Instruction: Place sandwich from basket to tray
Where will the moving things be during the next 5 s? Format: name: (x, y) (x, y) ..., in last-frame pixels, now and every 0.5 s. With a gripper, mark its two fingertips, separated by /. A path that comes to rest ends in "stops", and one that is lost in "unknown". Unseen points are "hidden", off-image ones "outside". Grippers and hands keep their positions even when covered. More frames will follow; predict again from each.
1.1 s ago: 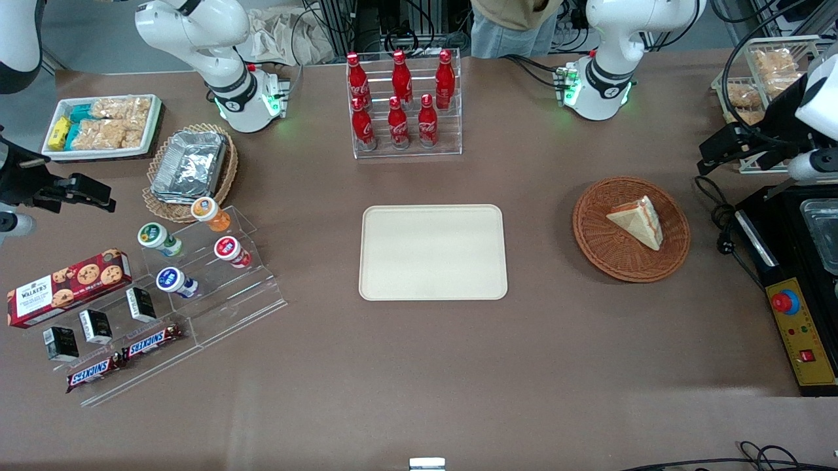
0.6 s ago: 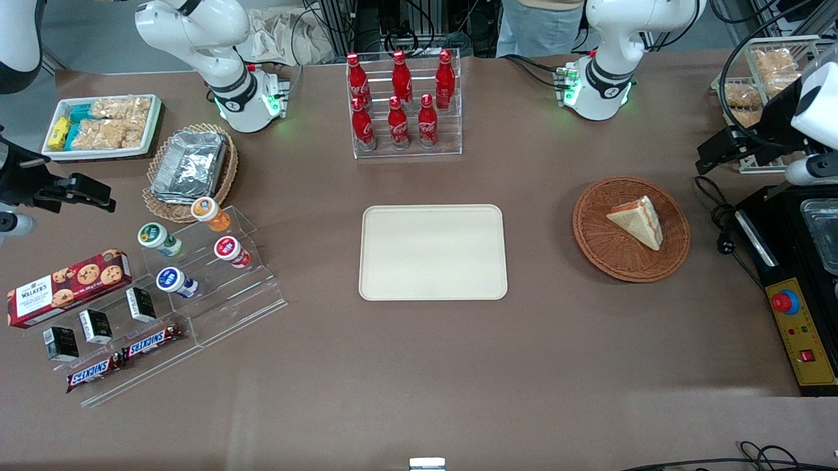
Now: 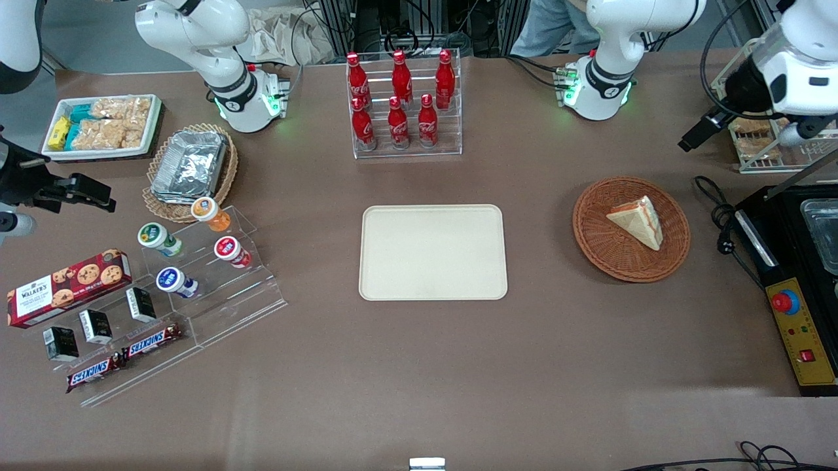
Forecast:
triangular wrapped sandwich: (639, 221) (639, 221) (639, 221) (639, 221) (639, 221) (639, 221) (639, 221) (645, 221) (654, 213) (655, 193) (561, 202)
gripper: (685, 149)/(717, 120) (671, 154)/(695, 122) (643, 196)/(663, 165) (630, 216)/(648, 189) (637, 222)/(653, 195) (635, 224)/(650, 197) (629, 227)/(643, 202) (632, 223)/(638, 212) (650, 209)/(655, 201) (651, 182)/(659, 174) (538, 175)/(549, 172)

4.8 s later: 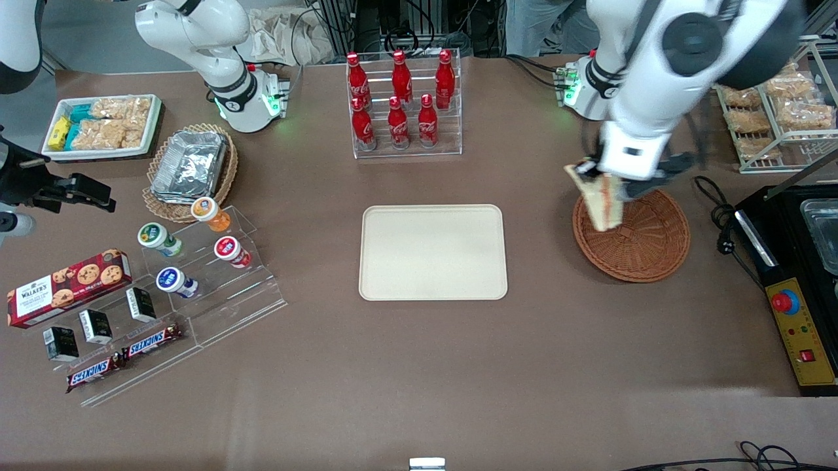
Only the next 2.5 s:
triangular wrapped sandwich: (598, 196) (508, 210) (485, 235) (485, 241) (486, 247) (487, 251)
gripper: (591, 181)/(602, 175) (501, 183)/(512, 182) (481, 210)/(491, 209) (483, 222)/(492, 221) (478, 227)/(497, 226) (480, 218)/(520, 213)

